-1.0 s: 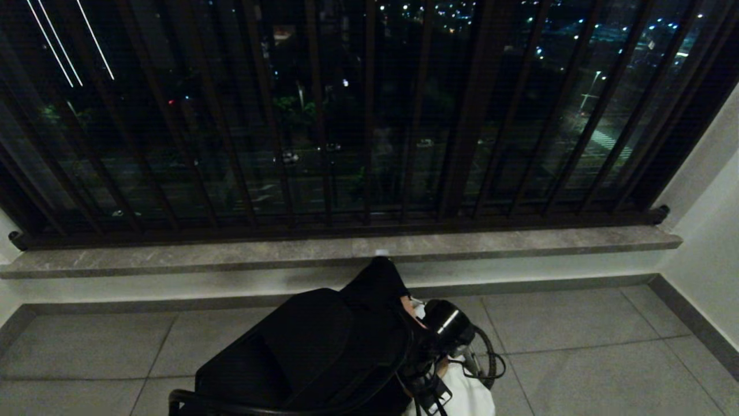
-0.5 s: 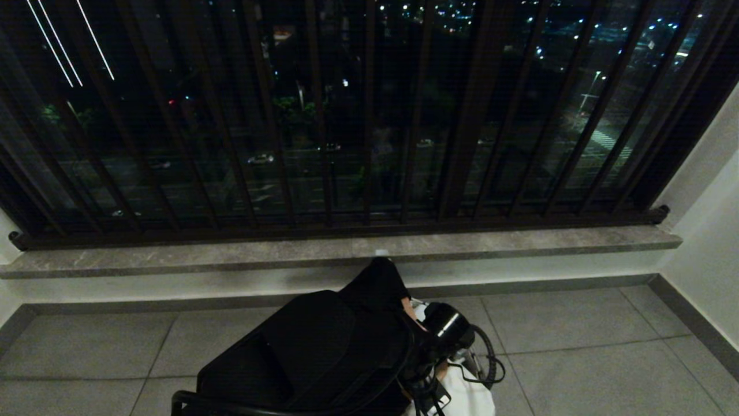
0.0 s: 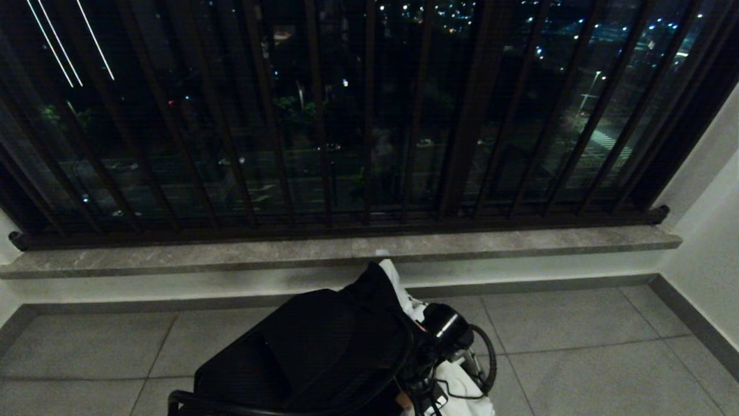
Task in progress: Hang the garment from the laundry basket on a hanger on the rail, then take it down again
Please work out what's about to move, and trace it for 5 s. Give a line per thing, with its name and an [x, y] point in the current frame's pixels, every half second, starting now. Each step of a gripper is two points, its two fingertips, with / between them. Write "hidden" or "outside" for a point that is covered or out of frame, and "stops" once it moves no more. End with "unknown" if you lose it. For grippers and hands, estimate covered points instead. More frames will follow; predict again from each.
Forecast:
black robot gripper: [448, 344]/[418, 389] [442, 339]/[412, 384] [415, 329]/[385, 375] [341, 314]/[312, 361] [217, 302]/[194, 353] [93, 290]/[77, 345] outside outside outside outside outside

